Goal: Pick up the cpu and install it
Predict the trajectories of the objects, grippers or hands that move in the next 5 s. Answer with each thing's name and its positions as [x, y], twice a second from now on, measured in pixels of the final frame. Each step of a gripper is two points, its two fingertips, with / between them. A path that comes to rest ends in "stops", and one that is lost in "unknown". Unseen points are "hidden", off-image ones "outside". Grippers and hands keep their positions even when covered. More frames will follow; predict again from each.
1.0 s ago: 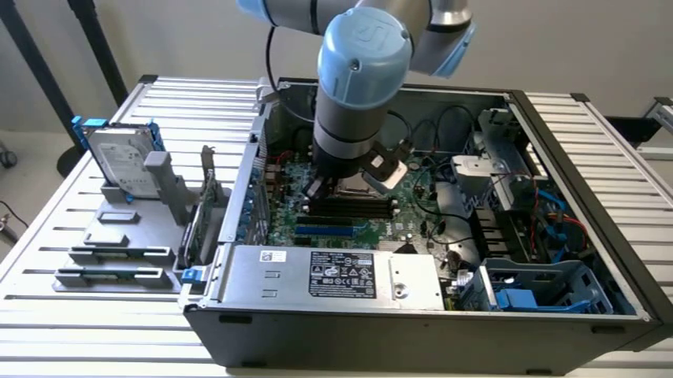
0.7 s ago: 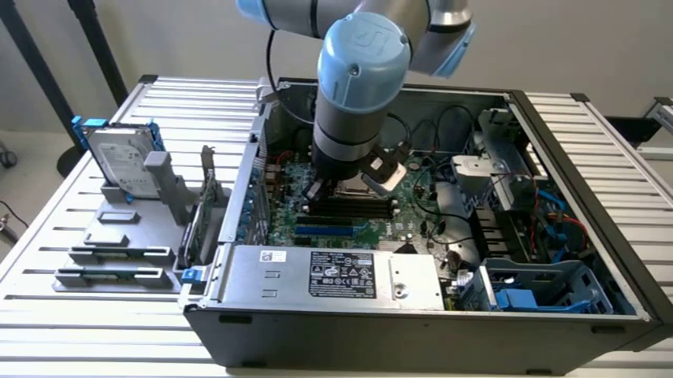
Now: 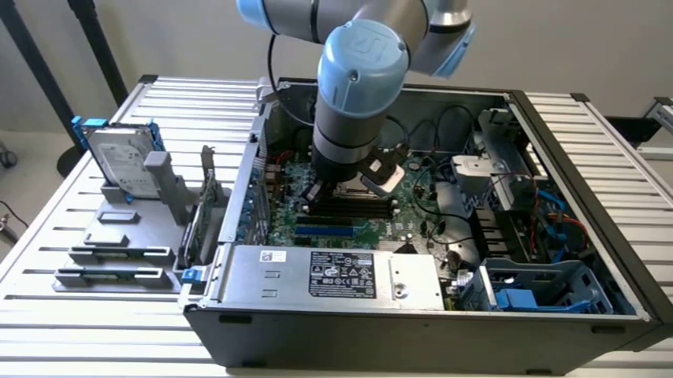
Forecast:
gripper: [329, 192]/[329, 192] [329, 192]/[329, 192] [329, 192]/[329, 192] [328, 192]/[329, 192] [328, 193]/[328, 192] [328, 188]/[329, 188] [328, 181]/[328, 180] [327, 174]/[327, 174] [326, 169]/[326, 169] stops

